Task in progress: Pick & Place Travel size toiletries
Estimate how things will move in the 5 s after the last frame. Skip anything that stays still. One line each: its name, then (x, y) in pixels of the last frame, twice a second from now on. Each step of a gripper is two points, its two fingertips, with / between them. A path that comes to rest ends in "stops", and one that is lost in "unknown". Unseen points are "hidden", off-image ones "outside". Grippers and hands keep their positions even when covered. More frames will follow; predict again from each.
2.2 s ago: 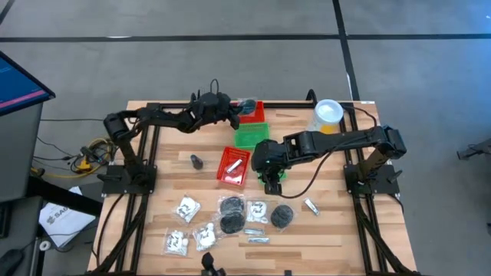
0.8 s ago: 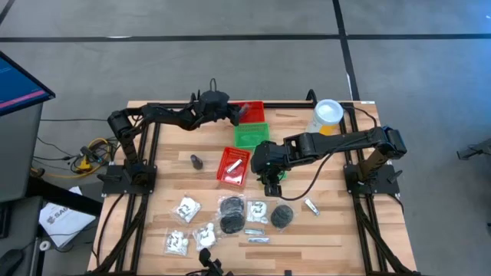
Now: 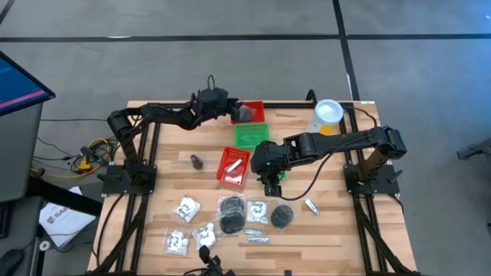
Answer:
robot's left gripper: (238, 100)/(242, 102) (239, 96)/(243, 99) (237, 121)/(239, 126) (231, 153)/(232, 160) (231, 171)/(232, 178) (231, 178)/(231, 185) stops
robot's right gripper: (258, 180)/(257, 171) (258, 180)/(257, 171) (260, 186)/(259, 177) (266, 198)/(265, 190) (270, 208)/(270, 200) (270, 208)/(270, 200) (271, 203)/(272, 196) (266, 206)/(266, 198) (264, 206)/(264, 201) (265, 206)/(265, 206) (262, 199)/(262, 198)

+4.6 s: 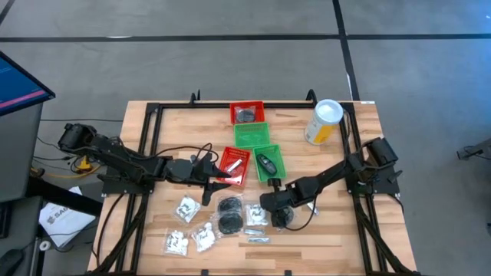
clear bag of white pieces: (256, 214) (258, 204) (258, 189) (253, 173) (252, 168) (251, 165) (250, 162) (249, 156) (246, 138) (244, 133) (242, 132)
robot's left gripper: (232, 177)/(232, 185) (232, 177)/(232, 184) (235, 167)/(235, 175) (236, 166)/(236, 174) (238, 164)/(238, 176) (242, 157)/(243, 168) (242, 158)/(242, 159) (242, 155)/(242, 155) (238, 135)/(238, 135) (240, 130)/(240, 130) (237, 128)/(237, 128)
robot's right gripper: (265, 206)/(265, 205) (262, 195)/(262, 195) (263, 179)/(263, 179) (258, 165)/(258, 165) (255, 157)/(255, 157) (254, 154)/(254, 154) (255, 154)/(255, 154) (257, 155)/(258, 149) (265, 153)/(267, 141) stops

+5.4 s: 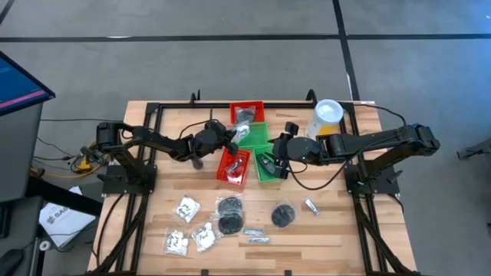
robot's left gripper: (236, 131)/(236, 131) (236, 131)/(236, 131) (234, 130)/(237, 132) (232, 125)/(236, 129) (230, 146)/(233, 153) (215, 152)/(218, 163) (208, 151)/(213, 161) (206, 145)/(211, 156) (201, 150)/(207, 159) (195, 155)/(201, 163) (197, 155)/(202, 162)

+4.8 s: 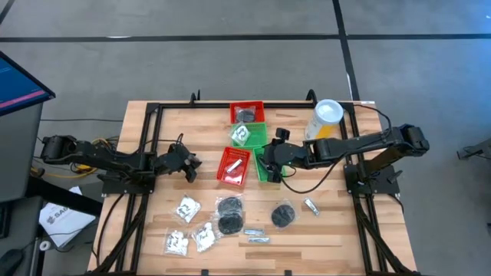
small dark bottle: (196, 162) (198, 160) (201, 153) (207, 144) (222, 140) (233, 139) (233, 138) (233, 137) (233, 138) (236, 135) (258, 147)
robot's left gripper: (196, 155)/(202, 162) (200, 154)/(204, 160) (209, 147)/(211, 153) (209, 134)/(209, 141) (232, 132)/(234, 139) (239, 131)/(240, 139) (238, 129)/(239, 137) (238, 130)/(239, 138) (238, 130)/(240, 139) (233, 125)/(235, 137) (217, 128)/(218, 140)
robot's right gripper: (260, 157)/(262, 148) (260, 157)/(262, 148) (254, 156)/(257, 146) (247, 157)/(249, 146) (245, 156)/(247, 145) (242, 153)/(245, 138) (231, 145)/(235, 130) (232, 140)/(236, 130) (233, 144)/(236, 133) (242, 141)/(245, 131) (266, 154)/(270, 144)

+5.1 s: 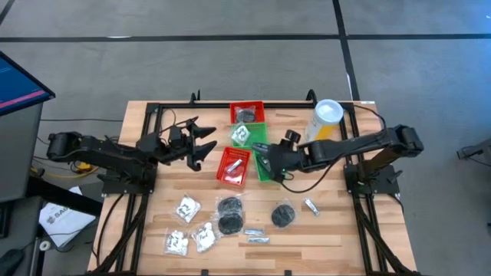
small dark bottle: (263, 150) (267, 156) (269, 157) (270, 156) (273, 160) (275, 163) stops
robot's right gripper: (270, 157)/(274, 148) (277, 166)/(282, 158) (277, 163)/(282, 156) (276, 163)/(282, 157) (274, 165)/(283, 154) (280, 172)/(287, 162) (296, 199)/(301, 191) (309, 214)/(315, 205) (313, 218)/(319, 209) stops

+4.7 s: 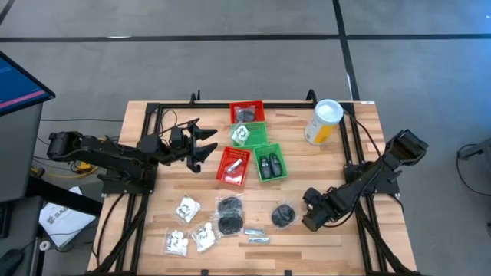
bagged silver nail clipper: hidden hidden (308, 205) (290, 193) (271, 179) (250, 162) (234, 149) (234, 149) (234, 150) (236, 154) (237, 157)
robot's left gripper: (218, 131)/(219, 143) (218, 131)/(219, 143) (218, 131)/(219, 143) (218, 131)/(219, 143) (218, 131)/(219, 143) (219, 136)/(219, 149) (226, 141)/(226, 154) (238, 145)/(237, 159) (238, 149)/(237, 154) (238, 151)/(238, 154) (240, 155)/(240, 158)
robot's right gripper: (313, 215)/(319, 208) (314, 214)/(318, 210) (314, 212)/(316, 211) (301, 202)/(302, 200) (277, 182)/(278, 180) (251, 160)/(252, 158) (239, 152)/(240, 150) (240, 154)/(240, 152) (240, 154)/(240, 151) (241, 156)/(242, 150) (250, 161)/(251, 152)

